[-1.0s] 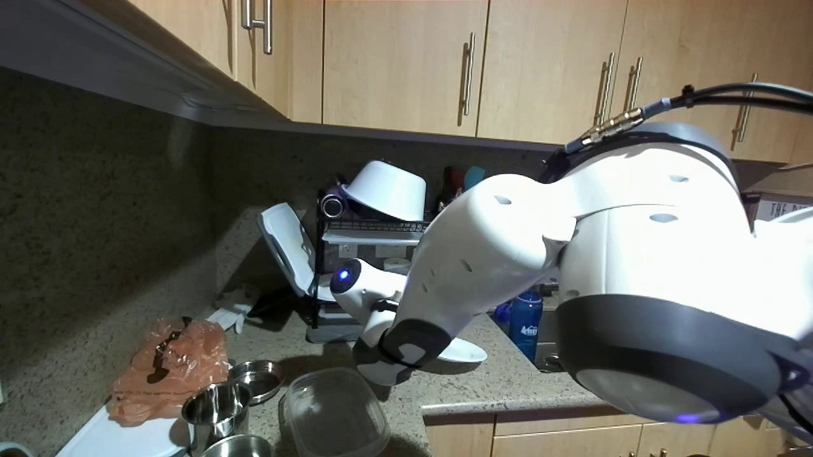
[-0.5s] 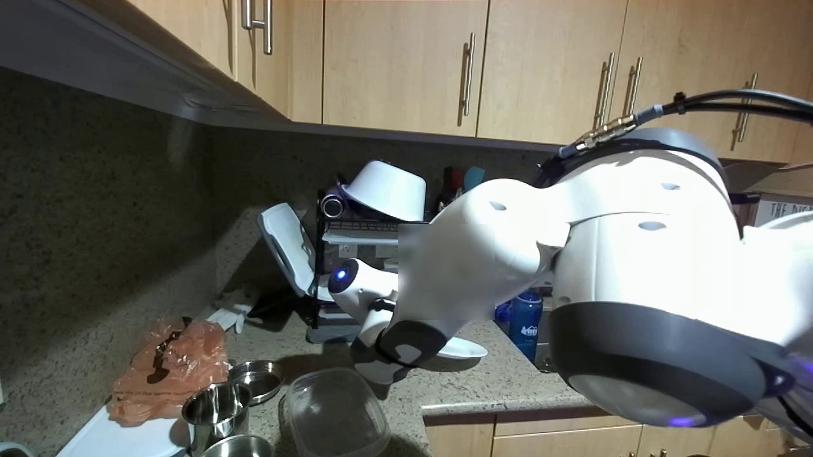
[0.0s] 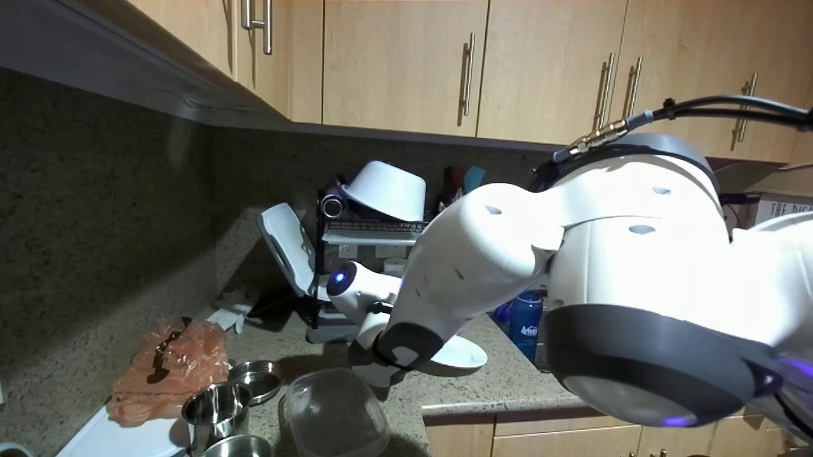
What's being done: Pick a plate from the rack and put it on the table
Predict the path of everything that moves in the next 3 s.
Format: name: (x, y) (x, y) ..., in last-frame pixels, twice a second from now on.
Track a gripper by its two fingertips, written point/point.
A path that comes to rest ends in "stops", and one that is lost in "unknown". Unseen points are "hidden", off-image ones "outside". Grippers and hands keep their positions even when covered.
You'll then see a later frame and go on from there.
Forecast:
gripper: (417, 345)/(414, 353) (416, 347)/(413, 354) (415, 343)/(410, 355) (415, 344)/(410, 356) (414, 337)/(409, 350) (420, 289)/(407, 314) (420, 271)/(399, 301)

